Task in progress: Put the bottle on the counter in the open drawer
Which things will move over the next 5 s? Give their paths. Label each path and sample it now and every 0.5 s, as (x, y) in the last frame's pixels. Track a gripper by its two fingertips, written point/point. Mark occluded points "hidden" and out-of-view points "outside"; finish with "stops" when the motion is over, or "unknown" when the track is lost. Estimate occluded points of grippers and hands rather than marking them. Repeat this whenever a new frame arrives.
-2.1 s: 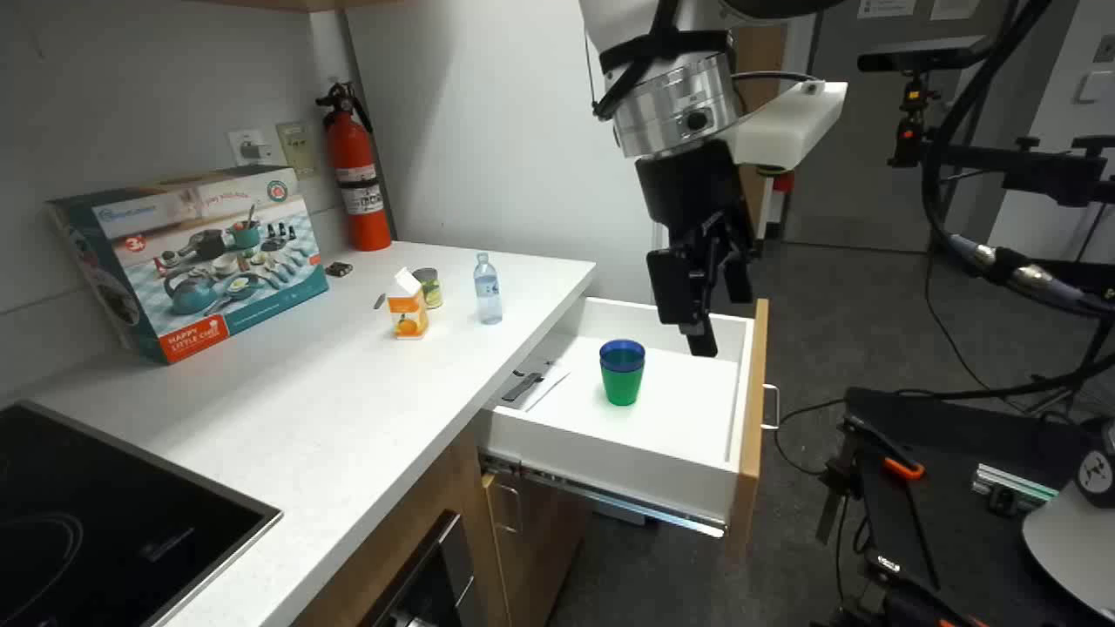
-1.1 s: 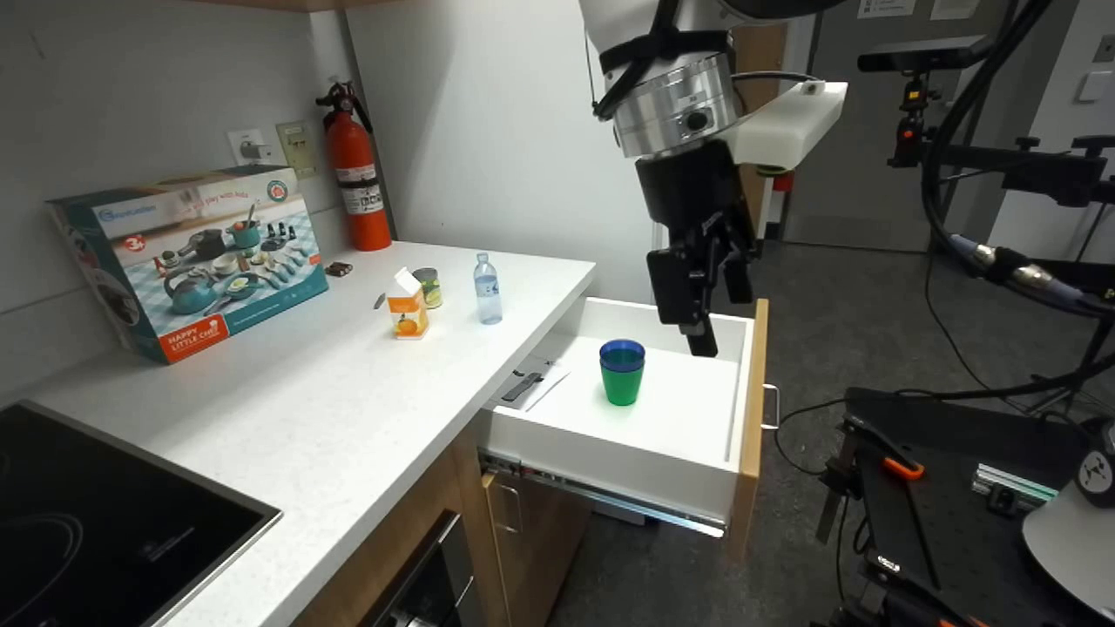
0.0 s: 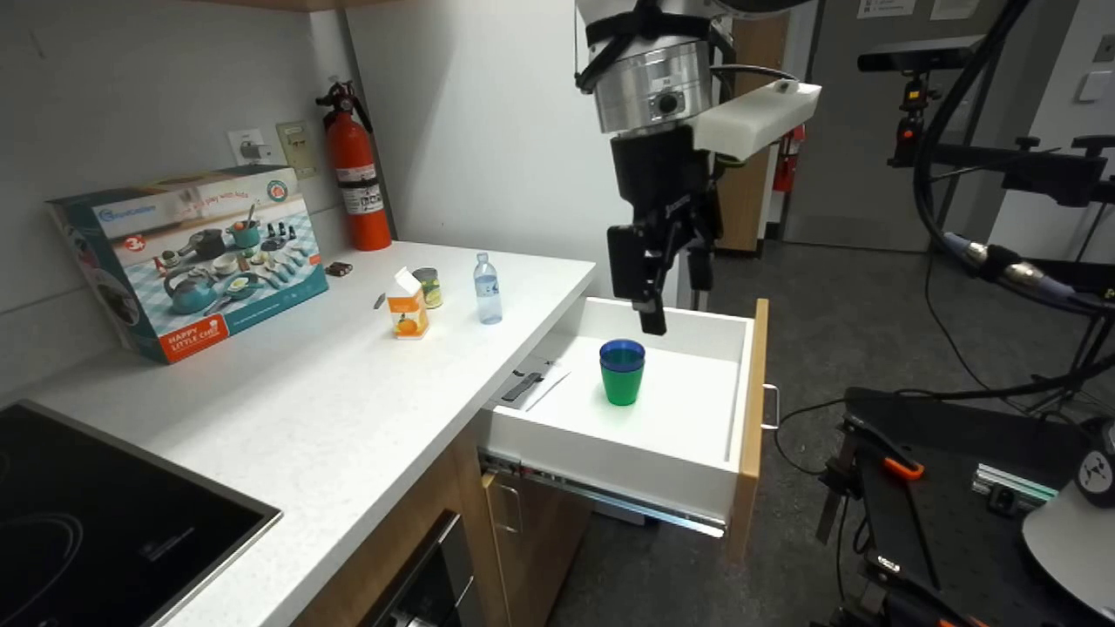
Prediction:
gripper: (701, 289)/(658, 330) (613, 257)/(557, 286) (568, 257)/(509, 282) (575, 255)/(517, 278) (549, 252)/(491, 270) (521, 252)/(464, 268) (522, 253)/(465, 269) (537, 257)/(484, 272) (508, 262)/(455, 274) (501, 268)/(450, 281) (484, 276)/(455, 284)

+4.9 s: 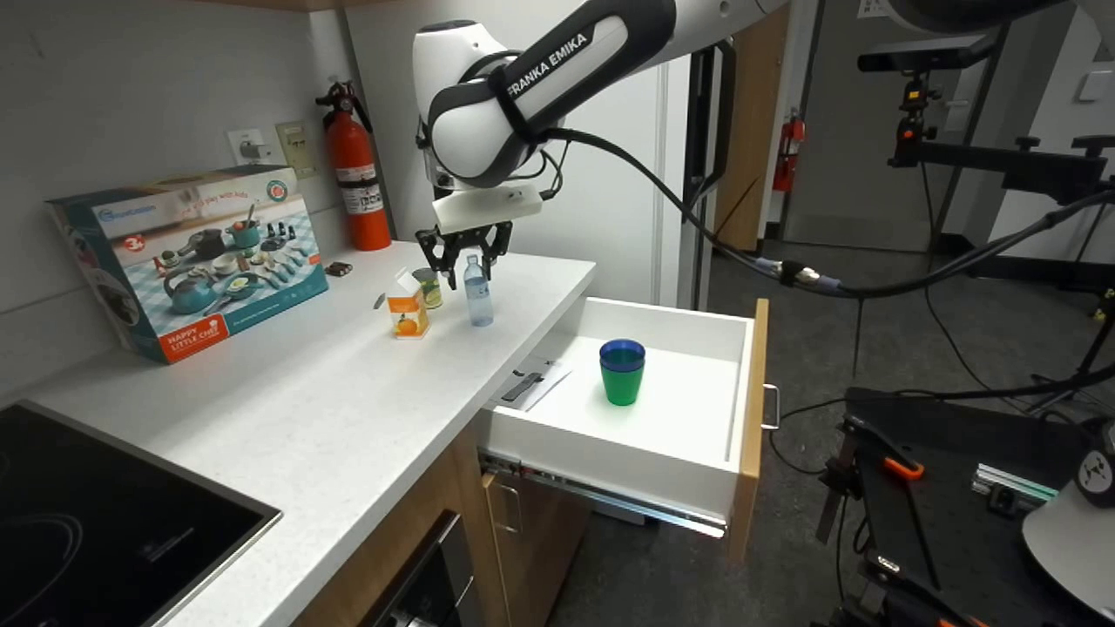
small clear water bottle: (477, 293) (472, 287) (473, 281) (488, 288) (521, 292) (551, 310) (578, 334) (604, 358) (619, 380) (623, 398) (613, 406)
gripper: (486, 275)/(454, 284) (477, 271)/(457, 278) (475, 269)/(455, 275) (492, 274)/(470, 280) (525, 282)/(504, 290) (554, 291)/(535, 300) (575, 316)/(558, 325) (604, 340)/(587, 350) (616, 361)/(600, 371) (621, 378)/(605, 389) (611, 394)/(595, 407)

